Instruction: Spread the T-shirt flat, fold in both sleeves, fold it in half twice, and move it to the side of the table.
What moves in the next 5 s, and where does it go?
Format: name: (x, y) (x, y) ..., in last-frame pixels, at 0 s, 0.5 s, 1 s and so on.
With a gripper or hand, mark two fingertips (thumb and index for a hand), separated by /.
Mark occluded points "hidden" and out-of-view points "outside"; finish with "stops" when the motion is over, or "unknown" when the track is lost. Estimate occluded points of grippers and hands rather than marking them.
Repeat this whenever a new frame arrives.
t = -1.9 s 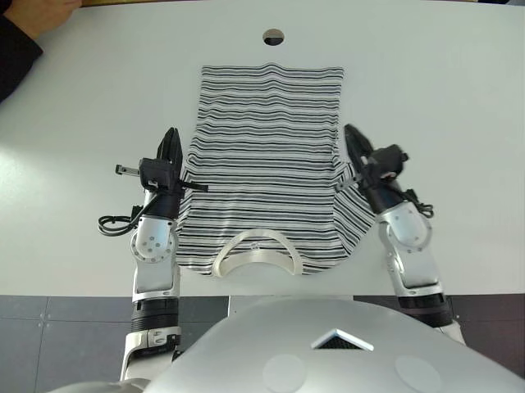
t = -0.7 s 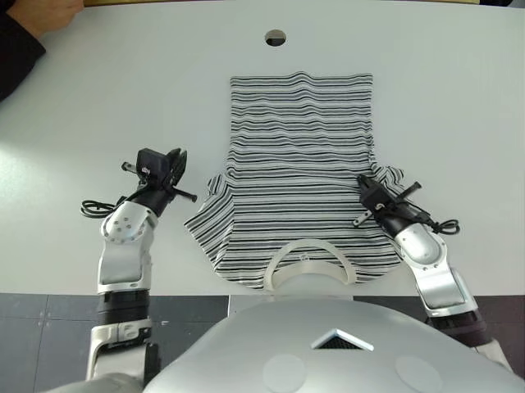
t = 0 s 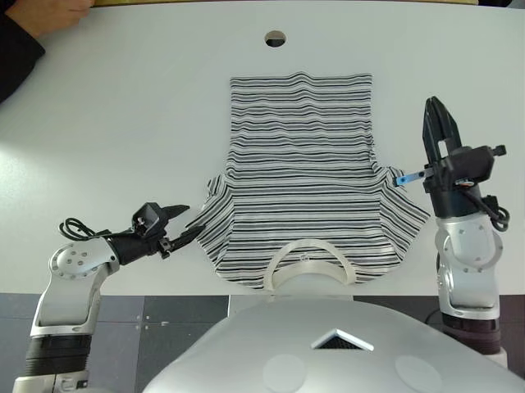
left gripper: (189, 207)/(205, 227) (198, 223)/(204, 228) (217, 202)/(221, 205) (258, 209)/(262, 214) (275, 212)/(281, 221) (265, 177)/(278, 192) (249, 167)/(257, 175) (244, 169)/(246, 171) (243, 163)/(247, 167) (246, 196)/(246, 212) (254, 239)/(247, 265)
right gripper: (428, 98)/(434, 97) (442, 91)/(449, 89) (432, 107)/(438, 106) (451, 146)/(460, 145) (434, 184)/(450, 181) (412, 207)/(430, 203) (399, 205)/(409, 201) (355, 205)/(360, 202) (328, 211)/(338, 199) (365, 207)/(375, 210) (384, 213)/(392, 236)
human hand: (80, 18)/(94, 2) (66, 16)/(80, 2) (66, 16)/(80, 2) outside outside outside outside outside outside outside outside

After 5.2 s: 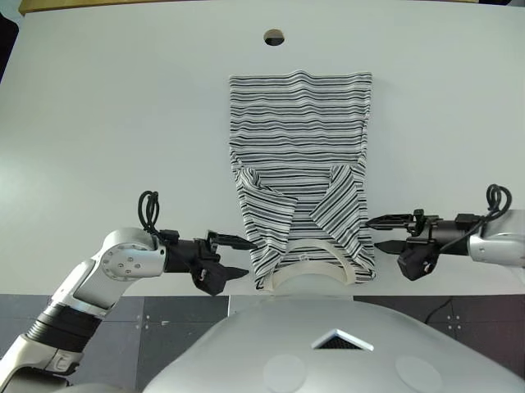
black and white striped T-shirt: (303, 175) (303, 175) (302, 174) (302, 175) (301, 171) (303, 145) (303, 137) (304, 131) (303, 123) stops
left gripper: (258, 246)/(249, 272) (272, 245)/(261, 271) (274, 258)/(267, 269) (263, 257)/(259, 263) (246, 223)/(244, 229) (248, 125)/(247, 131) (261, 99)/(262, 104) (257, 81)/(258, 87) (249, 70)/(253, 77) (250, 79)/(263, 86) (263, 109)/(269, 115)
right gripper: (365, 223)/(374, 245) (347, 249)/(363, 269) (347, 258)/(353, 265) (348, 261)/(353, 267) (360, 230)/(361, 238) (356, 142)/(354, 151) (355, 114)/(352, 121) (354, 98)/(350, 106) (366, 60)/(375, 55) (342, 75)/(352, 64) (344, 131)/(349, 129)

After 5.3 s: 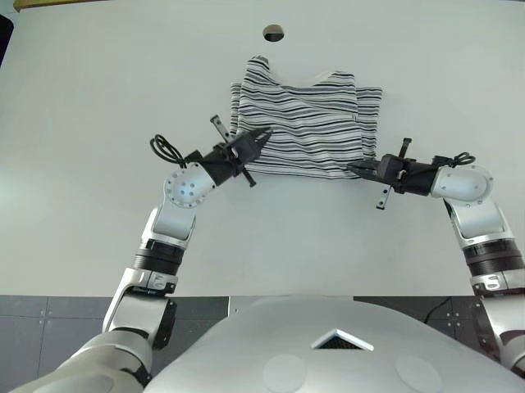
black and white striped T-shirt: (304, 124) (298, 128) (280, 131) (269, 131) (271, 134) (273, 138) (276, 147) (278, 161) (268, 169) (260, 171) (256, 171)
left gripper: (271, 127)/(272, 132) (247, 144)/(249, 149) (242, 113)/(243, 117) (277, 134)/(279, 139) (304, 172)/(304, 176) (306, 179)/(307, 182) (287, 196)/(288, 200) (260, 207)/(260, 211) (229, 209)/(229, 212) (205, 190)/(210, 202) (190, 185)/(199, 206)
right gripper: (346, 165)/(347, 168) (339, 190)/(340, 193) (334, 135)/(334, 138) (328, 101)/(328, 104) (323, 88)/(323, 92) (332, 105)/(332, 109) (350, 156)/(351, 159) (332, 214)/(332, 216) (330, 196)/(330, 199) (337, 186)/(338, 202) (325, 191)/(329, 216)

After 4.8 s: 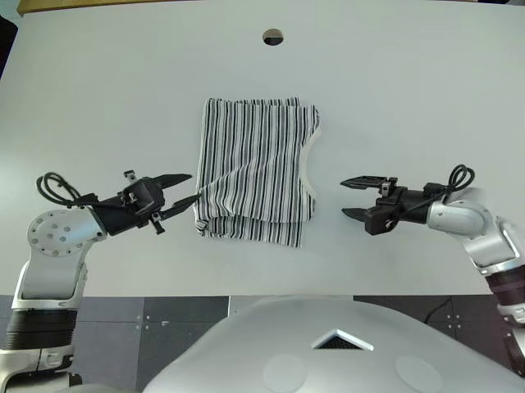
black and white striped T-shirt: (256, 171) (256, 171) (259, 174) (268, 186) (274, 176) (280, 167) (279, 160) (276, 152) (275, 148) stops
left gripper: (192, 176)/(201, 195) (193, 192)/(198, 215) (211, 196)/(208, 213) (221, 214)/(218, 220) (229, 181)/(227, 187) (236, 147)/(236, 153) (229, 126)/(226, 140) (219, 109)/(211, 132) (212, 100)/(207, 118) (217, 121)/(220, 124) (221, 142)/(224, 146)
right gripper: (340, 183)/(342, 210) (304, 199)/(311, 222) (285, 209)/(295, 226) (309, 222)/(315, 229) (318, 193)/(322, 200) (326, 165)/(328, 171) (329, 131)/(333, 133) (329, 97)/(338, 93) (305, 102)/(312, 100) (262, 143)/(263, 147) (264, 127)/(264, 131)

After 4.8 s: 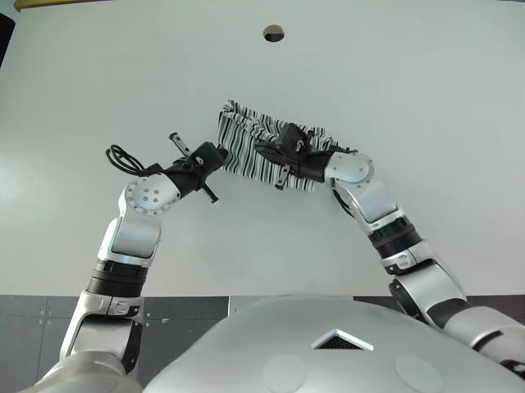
black and white striped T-shirt: (275, 148) (274, 146) (274, 145) (319, 139) (396, 132) (428, 130) stops
left gripper: (224, 149)/(227, 153) (217, 131)/(220, 134) (185, 93)/(189, 96) (167, 71)/(172, 75) (170, 78)/(175, 81) (152, 105)/(158, 108) (121, 143)/(126, 144) (121, 154)/(126, 154) (121, 153)/(126, 153) (124, 150)/(129, 151) (126, 148)/(130, 149)
right gripper: (255, 145)/(255, 148) (278, 101)/(279, 104) (267, 114)/(267, 118) (308, 130)/(308, 134) (383, 95)/(386, 95) (445, 116)/(451, 113) (505, 184)/(512, 185) (517, 183)/(523, 183) (519, 179)/(523, 181) (516, 181)/(522, 182) (514, 182)/(520, 183)

